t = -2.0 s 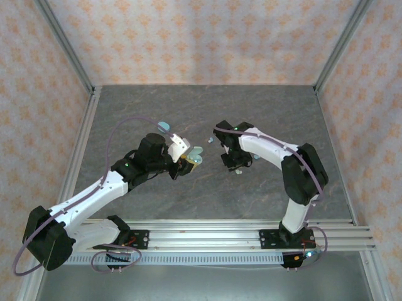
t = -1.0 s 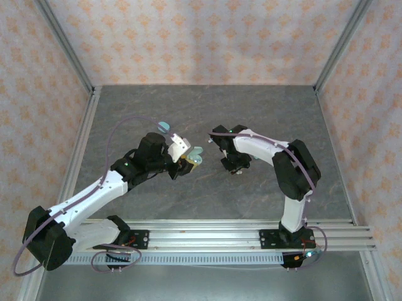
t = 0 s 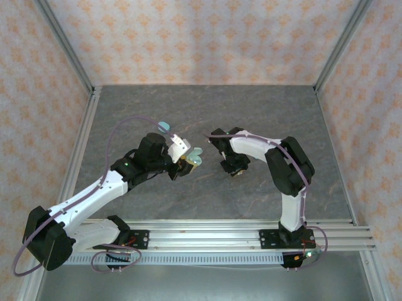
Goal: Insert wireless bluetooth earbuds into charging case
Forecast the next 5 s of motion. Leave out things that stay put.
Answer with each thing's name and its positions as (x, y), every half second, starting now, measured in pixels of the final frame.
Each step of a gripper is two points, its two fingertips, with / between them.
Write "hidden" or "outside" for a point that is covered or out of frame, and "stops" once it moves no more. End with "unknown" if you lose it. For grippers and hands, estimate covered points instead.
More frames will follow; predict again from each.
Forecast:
mint green charging case: (195, 157) (195, 156) (196, 153) (198, 150) (200, 147) (203, 142) (203, 142) (205, 141) stops
mint green earbud: (239, 172) hidden hidden hidden (211, 138) (207, 141) (207, 146) (207, 147) (207, 147) (208, 147) (211, 144)
robot's left gripper: (190, 159)/(194, 164) (190, 158)/(193, 164) (191, 154)/(195, 160) (193, 152)/(197, 158) (196, 148)/(199, 154) (201, 143)/(204, 150) (202, 143)/(205, 150) stops
robot's right gripper: (235, 176)/(238, 172) (235, 173)/(237, 171) (228, 148)/(230, 147) (216, 138)/(218, 137) (212, 134)/(213, 134) (208, 139)/(210, 138) (210, 144)/(211, 143) (208, 146)/(211, 144) (206, 147)/(212, 143) (207, 144)/(213, 140) (222, 127)/(230, 123)

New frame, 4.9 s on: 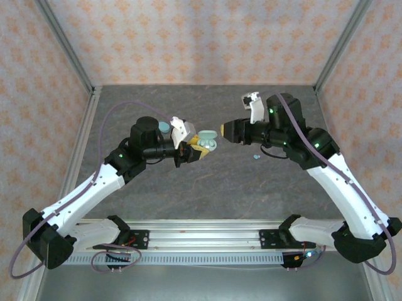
mint green charging case: (207, 141) (208, 139) (208, 136) (209, 133) (209, 130) (211, 130) (213, 129) (200, 129) (174, 150) (170, 159) (174, 161)
robot's left gripper: (204, 143)/(207, 149) (205, 141)/(208, 148) (207, 141)/(210, 147) (207, 136)/(210, 141) (208, 129)/(211, 135) (207, 130)/(213, 141) (181, 123)/(193, 137) (149, 134)/(167, 140) (127, 141)/(148, 142) (123, 145)/(143, 143) (124, 147)/(143, 140)
robot's right gripper: (220, 131)/(228, 126) (215, 123)/(223, 121) (210, 131)/(218, 131) (207, 132)/(213, 134) (208, 126)/(210, 129) (208, 125)/(209, 127) (215, 124)/(217, 127) (200, 122)/(204, 124) (170, 146)/(174, 147) (166, 156)/(171, 157) (174, 145)/(182, 146)

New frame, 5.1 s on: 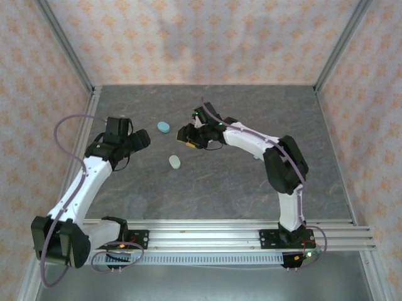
blue charging case: (163, 127) (163, 127) (163, 127) (163, 127) (167, 129) (191, 148) (210, 165) (215, 170) stops
robot's left gripper: (127, 144)/(144, 138) (145, 138)/(157, 130) (157, 128)/(168, 121) (158, 130)/(168, 124) (161, 130)/(169, 127) (184, 139)/(193, 137) (208, 166)/(219, 165) (205, 163)/(219, 163) (196, 132)/(208, 144) (172, 146)/(184, 155) (166, 141)/(180, 149)
robot's right gripper: (177, 142)/(185, 143) (206, 146)/(215, 148) (208, 142)/(217, 145) (209, 143)/(218, 145) (211, 141)/(220, 144) (227, 149)/(236, 153) (240, 166)/(250, 170) (244, 175)/(254, 179) (234, 179)/(246, 181) (212, 169)/(224, 167) (209, 176)/(223, 172)

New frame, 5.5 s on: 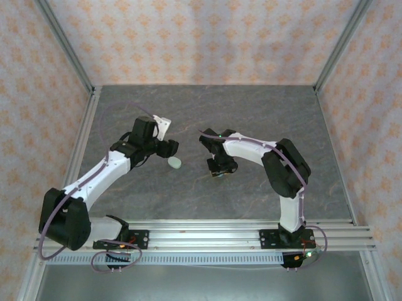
blue charging case: (219, 170) (213, 152) (210, 146) hidden hidden hidden (209, 119) (208, 117) (207, 115) stops
robot's left gripper: (162, 138)/(176, 145) (171, 131)/(181, 141) (185, 131)/(193, 131) (203, 140)/(211, 138) (207, 141)/(211, 139) (209, 133)/(210, 132) (206, 119)/(207, 118) (206, 118)/(206, 116) (203, 115)/(204, 113) (202, 113)/(202, 111) (197, 119)/(204, 111)
robot's right gripper: (216, 177)/(221, 174) (211, 160)/(216, 156) (210, 157)/(214, 153) (208, 152)/(212, 148) (208, 150)/(212, 145) (217, 141)/(229, 136) (211, 123)/(220, 131) (208, 112)/(212, 120) (207, 111)/(210, 118) (205, 112)/(206, 117) (205, 113)/(206, 116)

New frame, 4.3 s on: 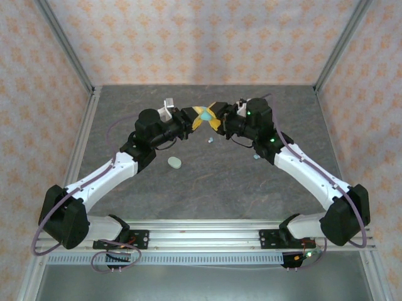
blue charging case: (205, 114) (207, 113) (209, 112) (210, 114) (210, 117) (210, 117) (209, 117) (209, 117) (209, 122) (208, 127) (208, 129)
robot's left gripper: (202, 115)/(203, 112) (200, 115)/(202, 109) (185, 117)/(195, 122) (191, 116)/(200, 131) (204, 113)/(209, 125) (209, 112)/(213, 124) (211, 112)/(215, 124) (211, 114)/(214, 122) (212, 115)/(215, 123) (211, 124)/(211, 134) (210, 129)/(209, 139)
robot's right gripper: (205, 112)/(207, 118) (204, 113)/(205, 116) (214, 110)/(215, 113) (212, 117)/(213, 119) (213, 118)/(214, 120) (213, 120)/(214, 122) (212, 119)/(213, 121) (212, 118)/(213, 120) (215, 113)/(218, 119) (220, 134)/(227, 123) (213, 143)/(220, 130)

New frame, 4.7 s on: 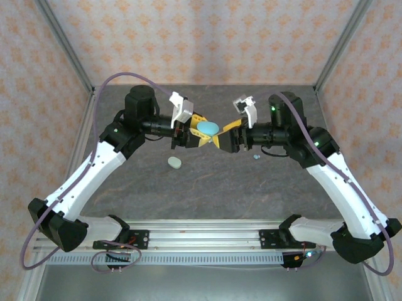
robot's left gripper: (210, 128)/(210, 137) (210, 130)/(210, 139) (210, 129)/(210, 138) (210, 128)/(209, 137) (210, 125)/(210, 134) (212, 137)/(211, 146) stops
robot's right gripper: (214, 143)/(222, 129) (213, 141)/(217, 132) (212, 138)/(216, 133) (212, 136)/(215, 133) (214, 133)/(218, 130) (220, 115)/(227, 110) (219, 125)/(226, 115) (211, 150)/(218, 131) (212, 143)/(218, 130) (212, 132)/(219, 121) (210, 130)/(212, 127)

